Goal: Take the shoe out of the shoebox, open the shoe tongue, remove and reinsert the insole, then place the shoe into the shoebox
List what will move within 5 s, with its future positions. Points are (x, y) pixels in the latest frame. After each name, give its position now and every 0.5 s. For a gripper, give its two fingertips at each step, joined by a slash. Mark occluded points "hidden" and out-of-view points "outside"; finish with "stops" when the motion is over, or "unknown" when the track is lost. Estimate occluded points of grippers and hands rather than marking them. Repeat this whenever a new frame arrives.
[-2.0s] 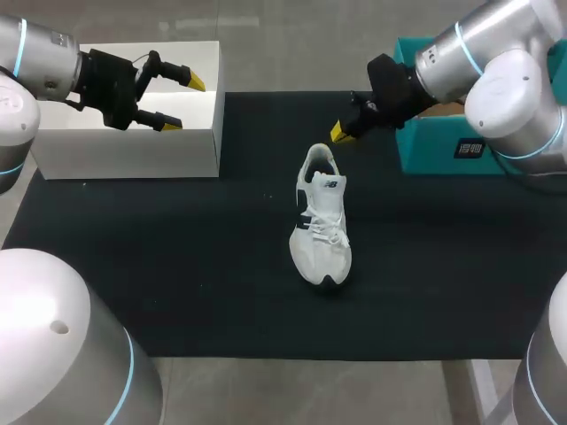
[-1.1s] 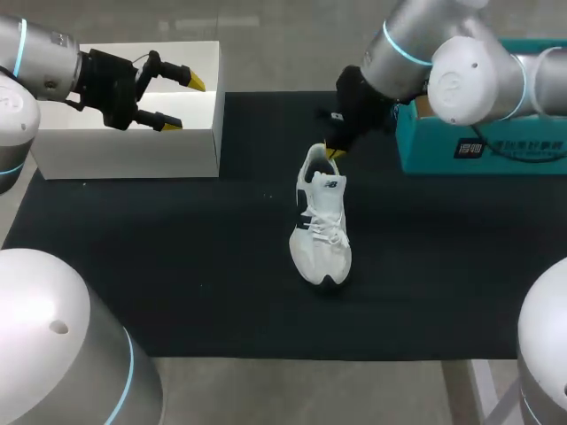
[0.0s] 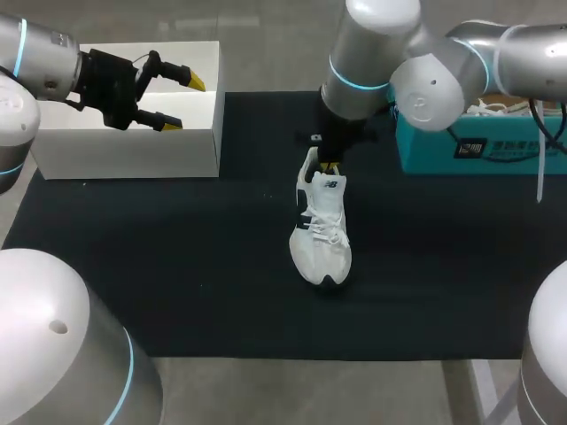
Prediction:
robot's right gripper: (324, 168)/(324, 168) (321, 175)/(321, 175) (316, 189)/(316, 189) (321, 181)/(322, 181) (327, 192)/(327, 192) (326, 186)/(326, 186) (324, 181)/(324, 181) (322, 184)/(322, 184) (325, 196)/(325, 196) (318, 195)/(318, 195) (325, 187)/(326, 187)

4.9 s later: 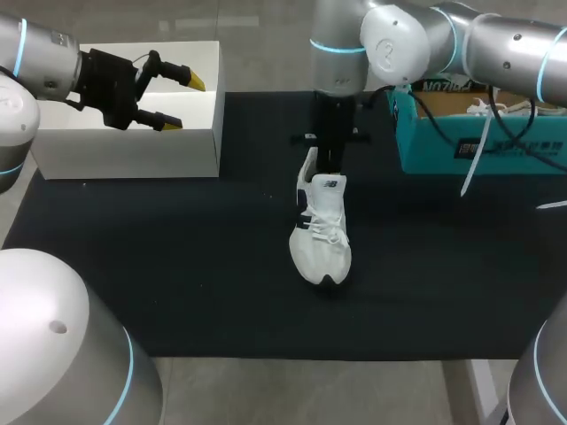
robot's right gripper: (326, 185)/(326, 185) (321, 195)/(321, 195) (305, 195)/(334, 195) (300, 195)/(342, 195) (295, 197)/(339, 198) (304, 191)/(330, 191) (321, 192)/(321, 192) (319, 187)/(319, 187) (315, 166)/(315, 166) (324, 164)/(324, 164) (322, 145)/(322, 145)

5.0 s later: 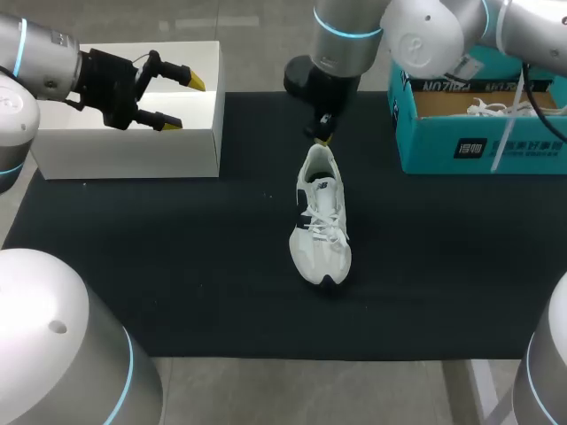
white sneaker: (322, 219) (322, 219) (322, 219) (323, 219) (324, 218) (326, 218) (327, 197) (346, 137) (350, 94) (358, 84) (408, 77)
robot's right gripper: (322, 145)/(322, 145) (327, 136)/(327, 136) (323, 146)/(325, 128) (320, 161)/(320, 137) (323, 172)/(323, 153) (324, 170)/(324, 165) (319, 154)/(319, 150) (329, 96)/(329, 92) (338, 47)/(338, 43) (338, 44)/(338, 39) (390, 30)/(389, 25)

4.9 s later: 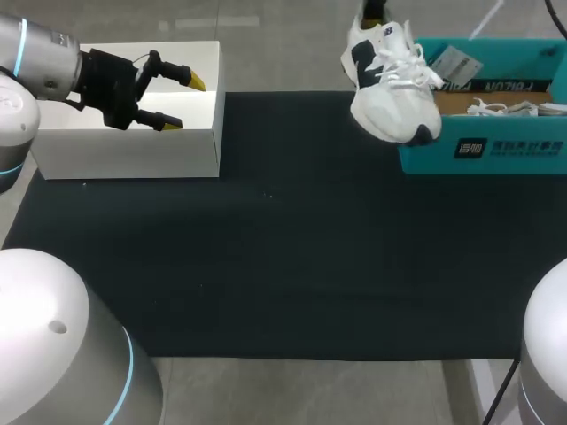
white sneaker: (391, 75) (475, 85) (513, 72) (510, 67) (524, 66) (555, 66) (563, 62) (550, 55) (534, 45) (517, 35) (511, 37)
robot's right gripper: (372, 31)/(371, 26) (456, 31)/(455, 26) (491, 25)/(490, 20) (489, 24)/(489, 19) (505, 20)/(504, 16) (538, 18)/(537, 14) (560, 20)/(560, 15) outside outside outside outside

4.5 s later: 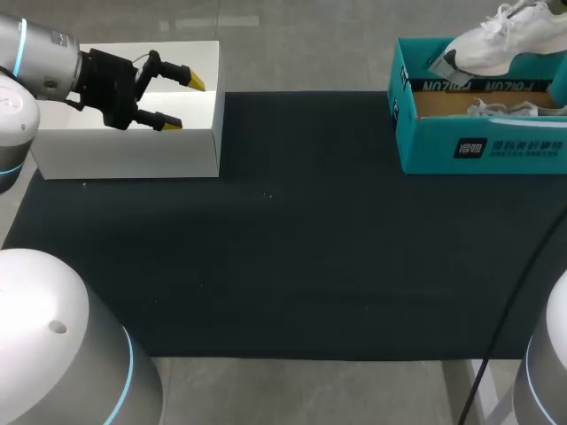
white sneaker: (517, 35) (511, 37) (505, 38) (500, 41) (499, 48) (497, 58) (496, 68) (494, 77) (492, 89) (490, 94) (490, 95)
robot's right gripper: outside outside outside outside (563, 43)/outside (560, 58)/(565, 58) (558, 66)/(564, 65) (555, 75)/(561, 75) (551, 86)/(557, 86) (548, 97)/(554, 96) (541, 97)/(558, 97)

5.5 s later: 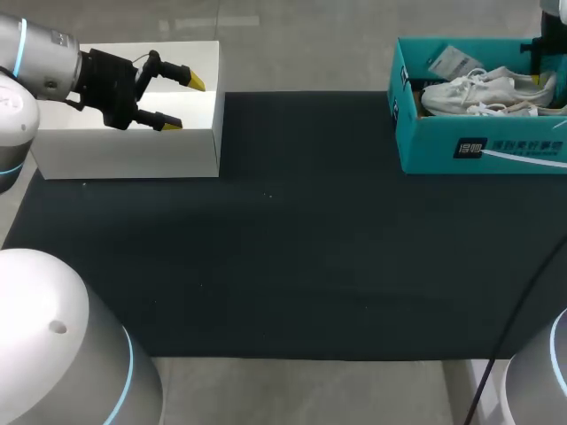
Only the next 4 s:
robot's left gripper: (203, 90)/(183, 123) (203, 90)/(183, 123) (203, 90)/(183, 123) (203, 90)/(183, 123) (203, 90)/(183, 123) (202, 88)/(183, 122) (197, 60)/(182, 104) (189, 60)/(185, 106) (190, 55)/(193, 100)
robot's right gripper: (538, 84)/(565, 83) (533, 64)/outside (529, 47)/outside (522, 48)/(562, 50) (522, 50)/(563, 51) (516, 70)/(558, 70) (505, 91)/(549, 91) (497, 108)/(542, 110) (498, 114)/(543, 116)

